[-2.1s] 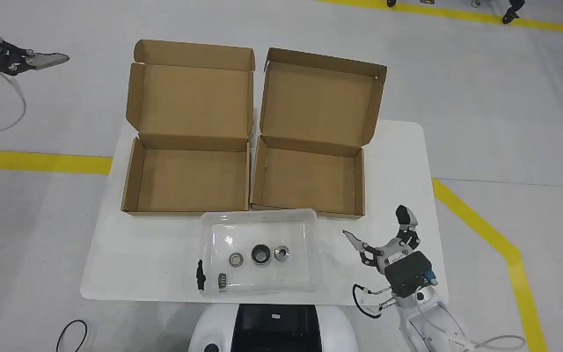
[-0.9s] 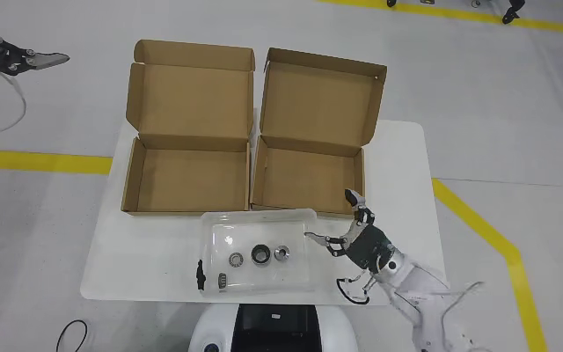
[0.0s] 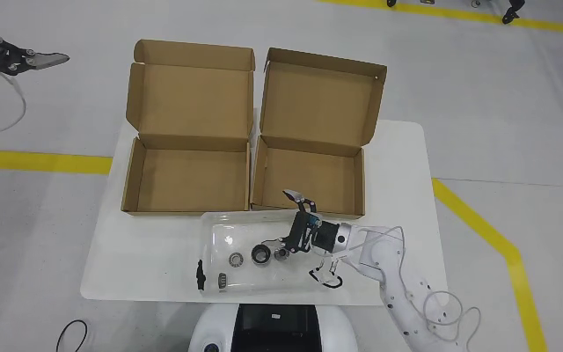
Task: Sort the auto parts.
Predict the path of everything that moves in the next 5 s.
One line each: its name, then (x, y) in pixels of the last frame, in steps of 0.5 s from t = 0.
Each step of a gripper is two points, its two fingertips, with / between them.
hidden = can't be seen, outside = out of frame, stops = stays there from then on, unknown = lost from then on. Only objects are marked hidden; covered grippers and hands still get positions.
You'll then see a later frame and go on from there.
large dark metal sleeve: (260, 254) (260, 254) (260, 254) (260, 254) (260, 254) (260, 254) (260, 254) (260, 254) (260, 254) (254, 245) (245, 233)
robot's right gripper: (264, 249)/(284, 191) (264, 249)/(283, 191) (264, 249)/(283, 191) (264, 249)/(284, 191) (260, 260)/(272, 200) (258, 269)/(262, 211) (259, 276)/(257, 230) (261, 281)/(259, 234) (258, 274)/(256, 241) (252, 262)/(252, 239) (238, 251)/(240, 226)

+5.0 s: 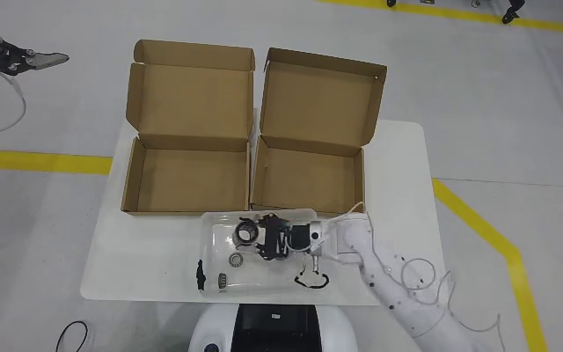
large dark metal sleeve: (245, 233) (242, 202) (240, 163) (245, 141) (255, 142) (265, 155) (276, 168) (276, 172) (277, 173) stops
robot's right gripper: (238, 251)/(240, 226) (231, 226)/(233, 198) (231, 187)/(235, 151) (230, 167)/(235, 122) (245, 175)/(250, 130) (253, 175)/(262, 148) (265, 181)/(275, 163) (264, 181)/(274, 165) (262, 177)/(272, 163) (260, 185)/(281, 156) (255, 195)/(276, 152)

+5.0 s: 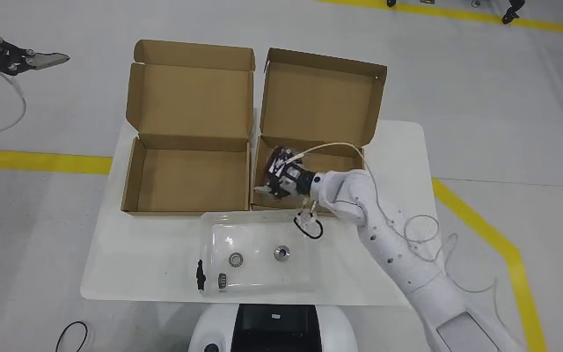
small silver metal cylinder: (281, 253) (281, 253) hidden hidden hidden hidden (257, 242) (225, 219) (209, 182) (199, 149) (204, 127)
robot's right gripper: (255, 195)/(276, 152) (253, 257)/(257, 204) (265, 274)/(267, 228) (276, 279)/(278, 236) (277, 275)/(279, 242) (278, 260)/(279, 252) (253, 254)/(253, 244) (220, 233)/(220, 221) (203, 201)/(204, 186) (192, 167)/(194, 148) (192, 148)/(194, 124)

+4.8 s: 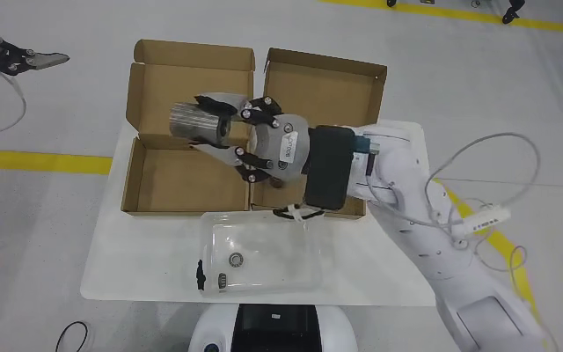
small silver metal cylinder: (200, 123) (210, 134) (249, 153) (287, 163) (303, 172) hidden hidden hidden (302, 180) stops
robot's right gripper: (194, 148)/(197, 125) (204, 153)/(207, 134) (242, 163)/(245, 152) (286, 164)/(291, 157) (298, 177)/(303, 171) (295, 181)/(300, 175) (289, 183)/(301, 167) (278, 184)/(290, 164) (242, 242)/(248, 216) (230, 265)/(234, 237) (230, 265)/(234, 236)

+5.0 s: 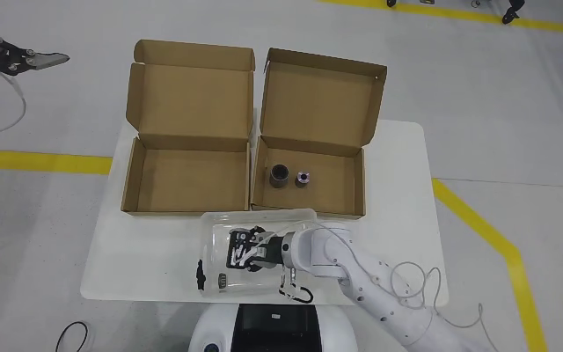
tapered roller bearing: hidden hidden hidden hidden hidden (224, 237) (205, 224) (185, 203) (173, 169) (176, 148) (188, 157)
robot's right gripper: (230, 265)/(234, 236) (232, 277)/(233, 251) (233, 281)/(234, 252) (232, 276)/(231, 252) (233, 254)/(233, 247) (223, 243)/(225, 236) (203, 233)/(204, 225) (180, 219)/(181, 208) (166, 183)/(168, 170) (171, 162)/(174, 147) (180, 175)/(183, 161)

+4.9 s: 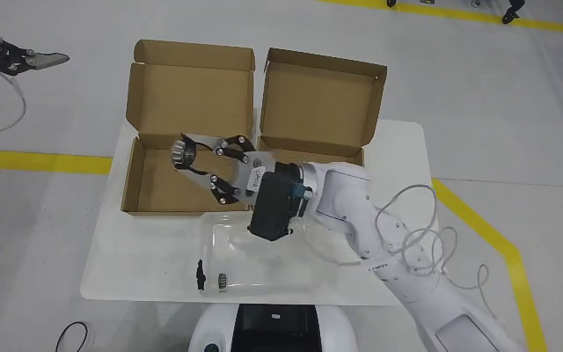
tapered roller bearing: (183, 153) (206, 171) (213, 181) hidden hidden hidden hidden (206, 194) stops
robot's right gripper: (177, 171)/(180, 157) (199, 182)/(202, 172) (206, 190)/(208, 183) (198, 195)/(200, 189) (200, 193)/(204, 182) (191, 191)/(197, 172) (164, 216)/(166, 192) (191, 262)/(190, 236) (216, 285)/(216, 258) (220, 292)/(219, 265) (220, 290)/(218, 264)

